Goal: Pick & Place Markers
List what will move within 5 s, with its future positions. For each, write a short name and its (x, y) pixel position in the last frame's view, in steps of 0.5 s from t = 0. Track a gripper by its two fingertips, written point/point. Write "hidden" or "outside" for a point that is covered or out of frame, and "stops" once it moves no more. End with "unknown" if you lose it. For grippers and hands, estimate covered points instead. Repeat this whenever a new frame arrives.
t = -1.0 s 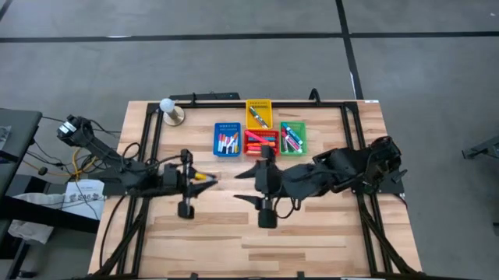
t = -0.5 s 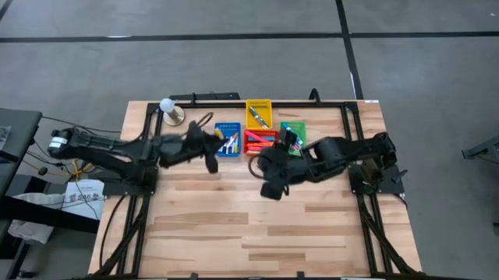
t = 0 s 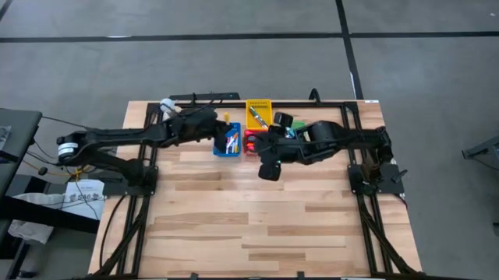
yellow marker: (227, 122) (229, 132) (232, 143) stops
robot's left gripper: (232, 125)/(233, 126) (233, 131)/(234, 132) (234, 134)/(236, 136) (233, 136)/(235, 138) (224, 130)/(225, 134) (218, 131)/(218, 136) (202, 135)/(201, 139) (195, 141)/(194, 146) (191, 143)/(189, 148) (194, 149)/(193, 153) (195, 157)/(194, 161)
robot's right gripper: (259, 147)/(262, 136) (257, 141)/(259, 130) (257, 138)/(259, 128) (256, 141)/(257, 130) (245, 139)/(246, 128) (244, 128)/(246, 117) (240, 127)/(243, 117) (217, 163)/(214, 151) (230, 182)/(224, 172) (282, 158)/(275, 146) (307, 152)/(302, 141)

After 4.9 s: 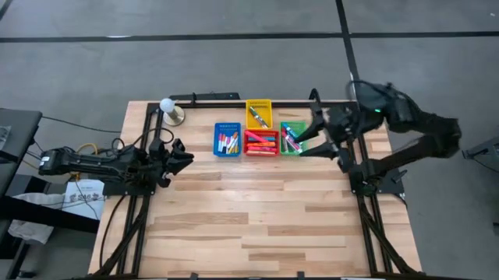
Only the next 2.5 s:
robot's left gripper: (195, 157)/(194, 160) (195, 157)/(194, 161) (195, 157)/(194, 160) (195, 157)/(194, 160) (195, 157)/(194, 160) (181, 151)/(179, 155)
robot's right gripper: (299, 155)/(293, 144) (326, 158)/(323, 149) (318, 165)/(316, 157) (313, 169)/(311, 161) stops

